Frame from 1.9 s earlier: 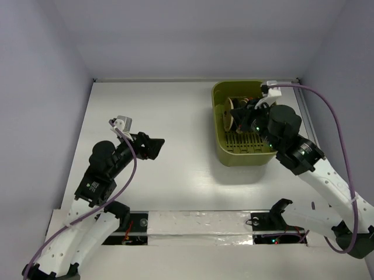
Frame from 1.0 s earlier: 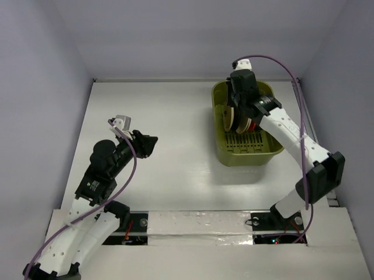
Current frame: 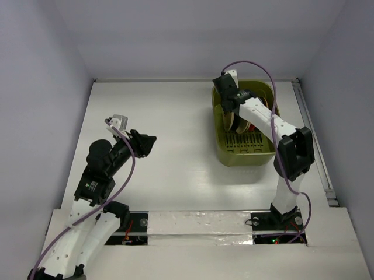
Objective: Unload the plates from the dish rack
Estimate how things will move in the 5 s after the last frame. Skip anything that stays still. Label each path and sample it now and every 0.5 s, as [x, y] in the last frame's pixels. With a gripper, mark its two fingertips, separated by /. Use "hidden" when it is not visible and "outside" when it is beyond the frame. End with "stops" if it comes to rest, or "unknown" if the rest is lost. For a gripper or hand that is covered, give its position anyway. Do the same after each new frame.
cream patterned plate: [228, 114] [229, 112] [230, 105] [205, 87] [170, 119] [152, 139] [153, 143] stops
black plate: [236, 116] [236, 116] [236, 116] [236, 116] [236, 114] [236, 114] hidden [236, 114] [236, 115] [238, 106] [191, 92]
cream patterned plate: [244, 118] [244, 118] [244, 118] [244, 118] [249, 124] [252, 129] [249, 134] stops
orange plate: [250, 115] [250, 115] [250, 115] [250, 115] [257, 119] [261, 123] [260, 127] hidden [259, 128] [259, 128] hidden
amber brown plate: [261, 113] [261, 113] [261, 113] hidden hidden [266, 119] [267, 121] [267, 121] [267, 121] hidden hidden
left gripper: [156, 137]/[155, 141] [156, 137]/[154, 140] [155, 136]/[153, 140] [148, 134]/[148, 138] [143, 133]/[143, 137] stops
right gripper: [224, 111]/[230, 111] [225, 109]/[229, 109] [229, 102]/[232, 102] [216, 89]/[219, 87] [180, 115]/[182, 116] [161, 133]/[166, 133] [188, 120]/[196, 120] [225, 119]/[233, 121] [233, 118]/[237, 118] [237, 106]/[241, 106] [203, 95]/[205, 93]

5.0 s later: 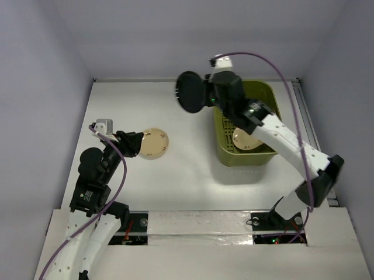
black plate: [191, 92] [153, 133] [153, 141] stops
cream patterned plate: [249, 134] [250, 133] [250, 133] [249, 133] [249, 134] [249, 134] [248, 132] [251, 126] [255, 113] [229, 92] [169, 126]
orange plate: hidden [260, 127] [260, 127] [260, 127] [260, 127] hidden [258, 124] [257, 119] [260, 104] [232, 81] [169, 118]
left gripper: [143, 132]/[143, 136] [142, 132]/[141, 136] [144, 133]/[144, 136] [151, 134]/[150, 138] [156, 135]/[154, 139] [158, 136]/[156, 140] [157, 136]/[156, 140] [157, 136]/[156, 140] [157, 136]/[156, 140] [153, 135]/[151, 139] [144, 132]/[143, 135]
right gripper: [203, 95]/[205, 93] [164, 128]/[166, 130] [169, 134]/[179, 135] [222, 128]/[230, 131] [252, 126]/[261, 130] [251, 132]/[261, 135] [250, 133]/[259, 135] [254, 129]/[259, 129] [260, 121]/[264, 119] [239, 97]/[243, 93] [178, 127]/[183, 125]

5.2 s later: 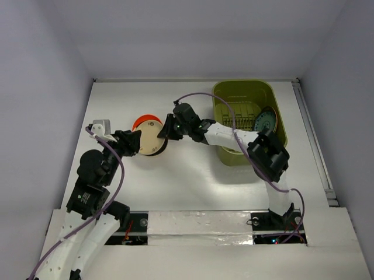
orange plate: [148, 131] [149, 135] [153, 138] stops
blue patterned plate: [265, 125] [265, 125] [265, 125] [265, 125] [264, 126] [264, 127] [263, 127] [263, 126] [262, 124] [265, 116] [249, 102]
amber brown plate: [267, 121] [267, 121] [267, 121] [267, 121] hidden hidden hidden hidden hidden hidden [250, 92]
right gripper: [158, 137]/[162, 136] [156, 141]/[162, 140] [156, 141]/[167, 143] [182, 129]/[191, 132] [231, 120]/[241, 122] [257, 121]/[268, 123] [259, 125]/[269, 127] [260, 128]/[268, 128] [259, 129]/[265, 128] [262, 124]/[267, 122] [251, 111]/[256, 108]

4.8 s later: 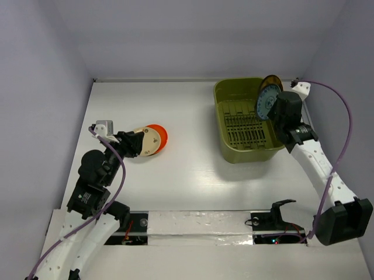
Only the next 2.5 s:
blue patterned plate: [268, 103] [209, 100] [167, 128] [146, 140] [143, 138] [143, 138]
amber brown plate: [271, 93] [206, 89] [164, 119] [145, 134] [147, 138] [147, 138]
right gripper: [268, 115]/[273, 111] [217, 103]/[221, 100] [174, 129]/[179, 127] [158, 138]/[164, 138] [170, 130]/[176, 134] [216, 111]/[222, 127]

